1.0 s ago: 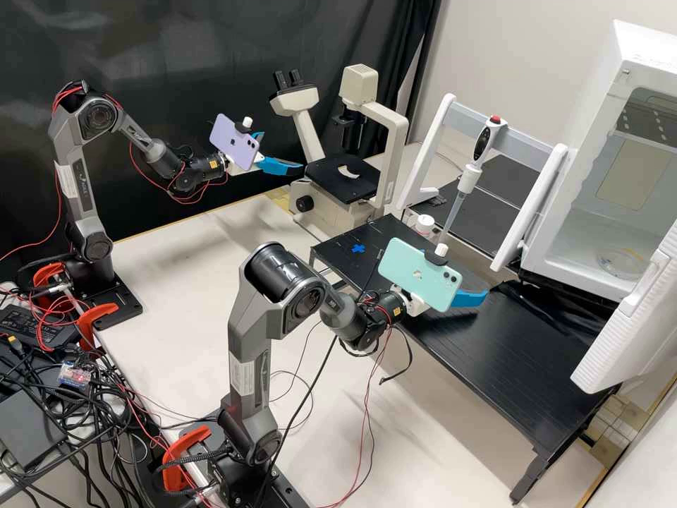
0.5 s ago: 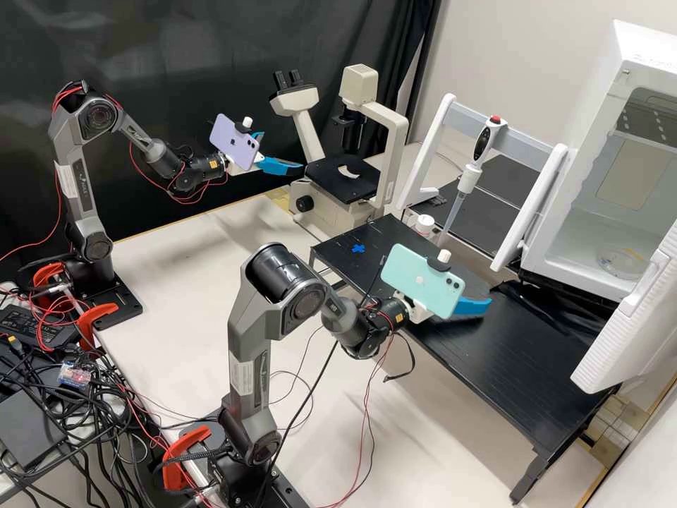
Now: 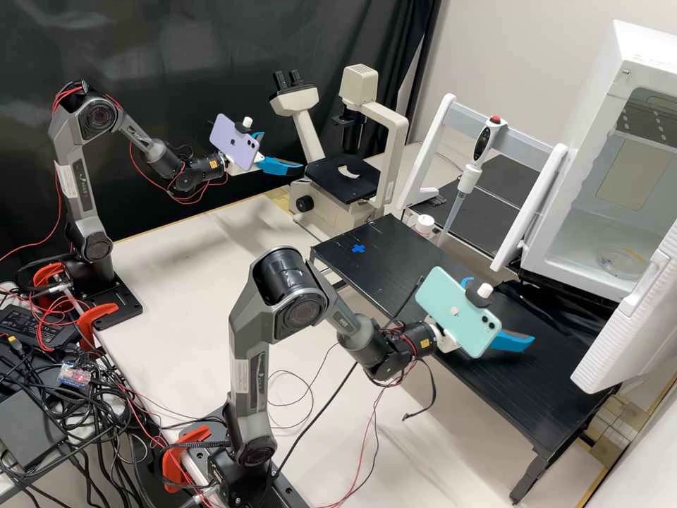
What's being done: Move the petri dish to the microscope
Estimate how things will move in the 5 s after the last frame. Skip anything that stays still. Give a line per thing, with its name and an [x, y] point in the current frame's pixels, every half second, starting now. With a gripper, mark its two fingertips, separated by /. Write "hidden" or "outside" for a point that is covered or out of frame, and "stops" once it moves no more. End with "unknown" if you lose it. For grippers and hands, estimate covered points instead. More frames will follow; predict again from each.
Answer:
robot's right gripper: [532, 339]/[481, 285] [601, 315]/[548, 258] [642, 282]/[585, 234] [656, 288]/[599, 243] [648, 278]/[611, 250] [645, 278]/[608, 250] [646, 287]/[610, 258] [638, 298]/[601, 268] [605, 308]/[569, 275] [527, 309]/[489, 278] [455, 262]/[413, 240]

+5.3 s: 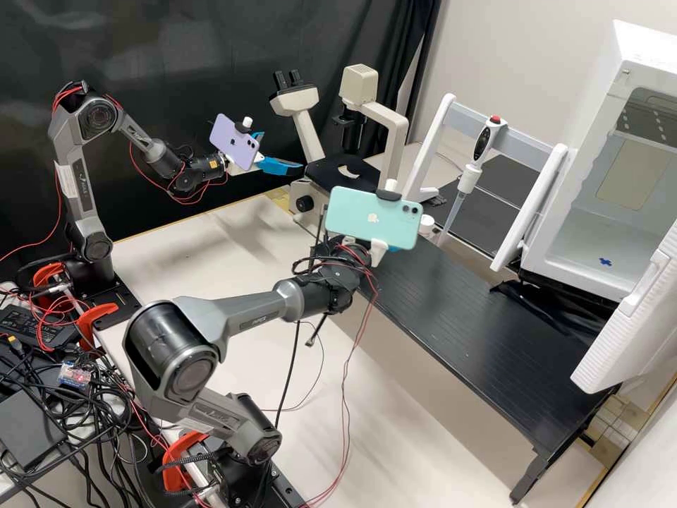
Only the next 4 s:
clear petri dish: hidden hidden [362, 158] [358, 163] [354, 167] stops
robot's right gripper: [405, 225]/[361, 212] [370, 186]/[329, 181] [372, 168]/[336, 166] [373, 160]/[339, 150] [372, 174]/[339, 162] [369, 178]/[337, 166] [377, 179]/[328, 164] [382, 186]/[333, 170] [373, 188]/[320, 170]

